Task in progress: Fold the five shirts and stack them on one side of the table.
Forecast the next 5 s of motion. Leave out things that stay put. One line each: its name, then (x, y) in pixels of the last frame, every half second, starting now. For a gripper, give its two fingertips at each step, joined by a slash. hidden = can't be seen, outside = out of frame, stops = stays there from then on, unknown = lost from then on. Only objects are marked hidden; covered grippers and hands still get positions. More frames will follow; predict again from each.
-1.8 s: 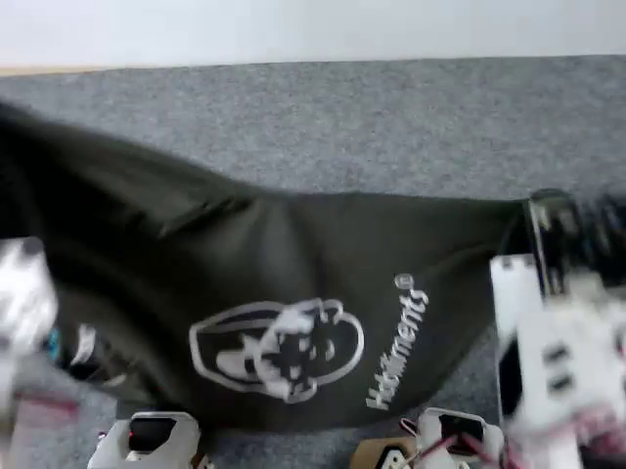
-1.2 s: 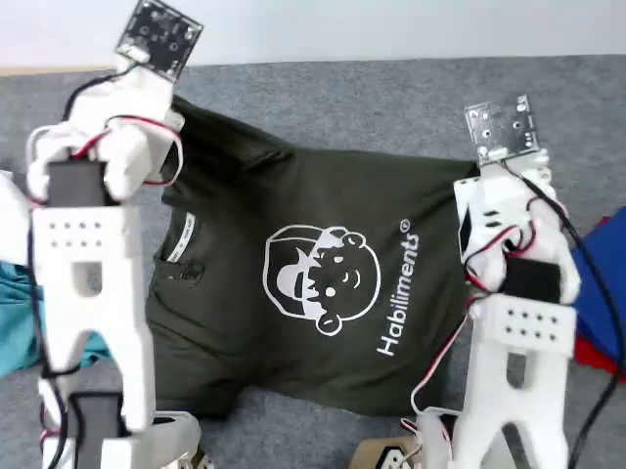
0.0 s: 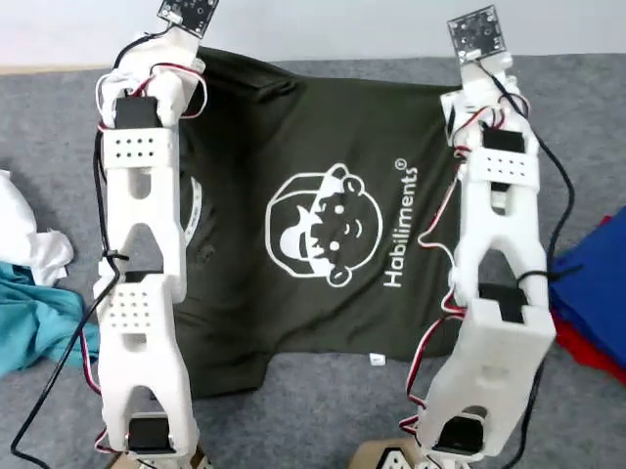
dark olive T-shirt: (303, 221) (301, 235) (300, 249) (298, 268) (296, 284) (296, 292) (296, 295) stops
left gripper: (197, 75)/(189, 72) (193, 103)/(184, 100) (189, 131)/(180, 127) (192, 182)/(184, 177) (191, 241)/(182, 235) (176, 283)/(167, 277) (166, 315)/(157, 309) (166, 340)/(153, 333) (173, 360)/(153, 351) (176, 344)/(155, 335) (177, 305)/(158, 296)
right gripper: (456, 100)/(465, 98) (450, 133)/(459, 130) (444, 166)/(453, 163) (444, 210)/(453, 206) (451, 244)/(459, 240) (454, 271)/(463, 267) (442, 301)/(451, 298) (437, 315)/(448, 311) (436, 317)/(452, 312) (439, 304)/(457, 298) (444, 280)/(463, 275)

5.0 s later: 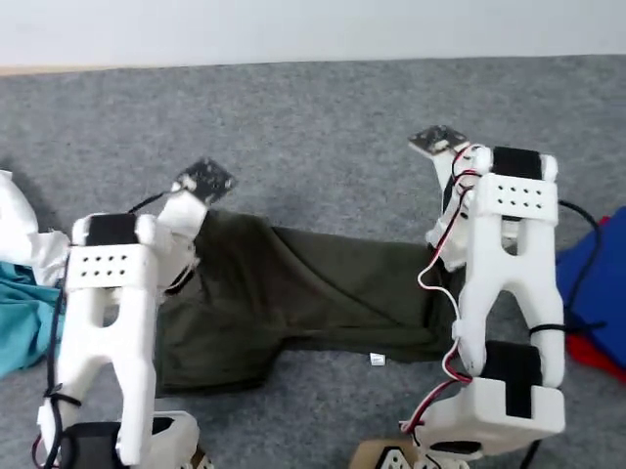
left gripper: (177, 305)/(158, 296) (201, 294)/(186, 288) (214, 287)/(200, 282) stops
right gripper: (444, 280)/(463, 275) (420, 272)/(438, 267) (423, 267)/(441, 263) (443, 262)/(461, 259) (463, 255)/(480, 254) (446, 247)/(463, 244) (440, 250)/(458, 247) (442, 260)/(460, 257) (450, 266)/(467, 264) (463, 263)/(481, 262) (457, 250)/(475, 249)

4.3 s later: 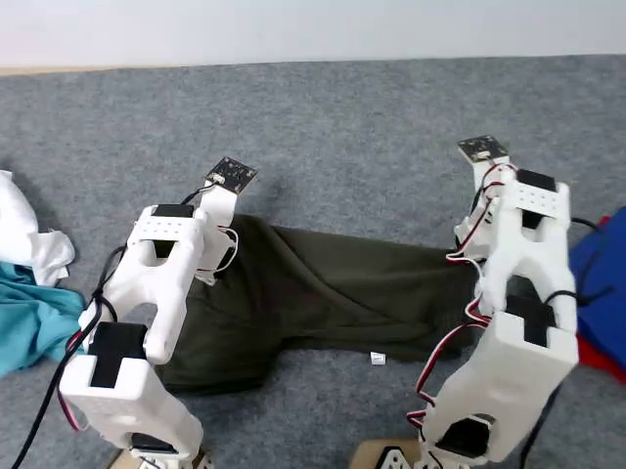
right gripper: (466, 268)/(483, 267) (460, 255)/(477, 254) (451, 247)/(469, 245) (446, 258)/(463, 256) (447, 258)/(464, 256) (449, 256)/(466, 255) (447, 258)/(465, 257) (440, 258)/(458, 256) (450, 259)/(468, 258) (469, 263)/(487, 264) (484, 254)/(501, 257)

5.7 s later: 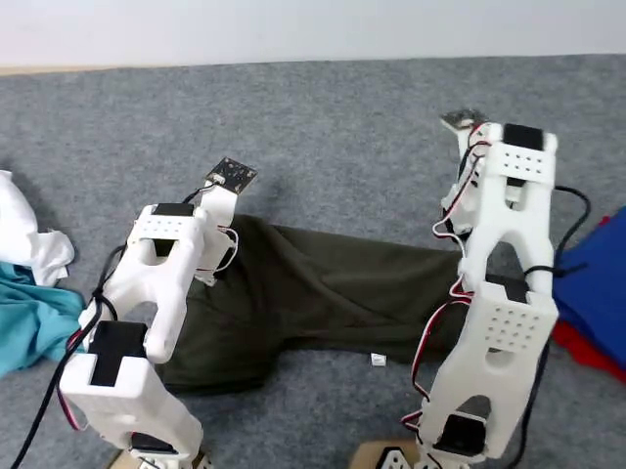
left gripper: (217, 284)/(203, 279) (217, 284)/(203, 279) (217, 284)/(203, 279) (212, 279)/(198, 274) (189, 264)/(172, 260) (149, 293)/(129, 290) (170, 290)/(149, 285) (185, 280)/(163, 274) (193, 262)/(168, 257) (201, 243)/(174, 239) (205, 233)/(180, 230)
right gripper: (454, 242)/(471, 242) (471, 268)/(488, 271) (488, 257)/(506, 260) (457, 226)/(476, 224) (458, 268)/(478, 266) (470, 315)/(490, 318) (487, 329)/(507, 335) (498, 339)/(517, 348) (497, 344)/(517, 353) (496, 350)/(517, 358) (496, 353)/(516, 362)

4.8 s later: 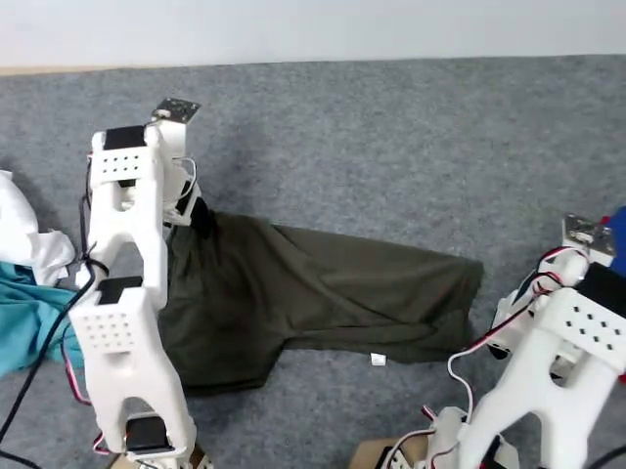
left gripper: (206, 233)/(177, 229) (202, 234)/(184, 231) (192, 233)/(181, 231) (184, 233)/(175, 231) (189, 233)/(171, 230) (176, 200)/(150, 199) (138, 190)/(113, 192) (91, 224)/(71, 230) (65, 252)/(46, 260) (65, 263)/(47, 271) (65, 274)/(48, 283)
right gripper: (496, 353)/(516, 362) (496, 353)/(516, 362) (488, 349)/(509, 357) (482, 347)/(503, 354) (481, 347)/(502, 354) (484, 340)/(505, 347) (474, 319)/(495, 324) (444, 319)/(464, 317) (421, 330)/(441, 325) (418, 334)/(434, 330) (415, 338)/(428, 334)

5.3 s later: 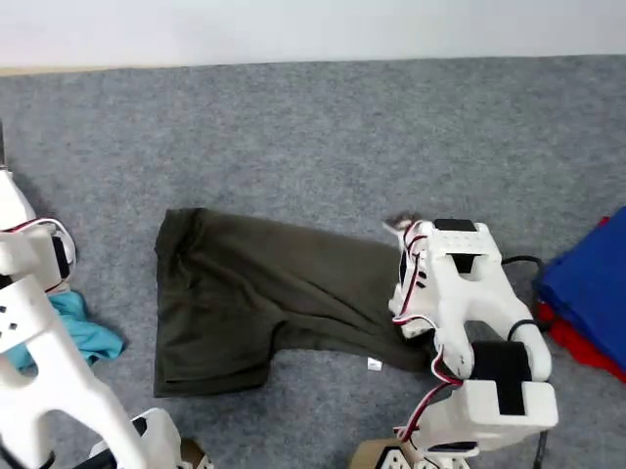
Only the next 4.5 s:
left gripper: (66, 280)/(48, 289) (68, 283)/(51, 291) (69, 283)/(52, 292) (69, 283)/(52, 292) (69, 284)/(52, 293) (76, 294)/(58, 301) (93, 315)/(73, 319) (108, 328)/(87, 331) (119, 328)/(99, 331) (135, 329)/(113, 329)
right gripper: (413, 340)/(424, 337) (416, 335)/(427, 332) (421, 314)/(432, 311) (428, 282)/(439, 279) (434, 280)/(451, 275) (434, 301)/(451, 295) (433, 326)/(450, 319) (438, 346)/(456, 337) (440, 358)/(457, 347) (432, 358)/(450, 348)

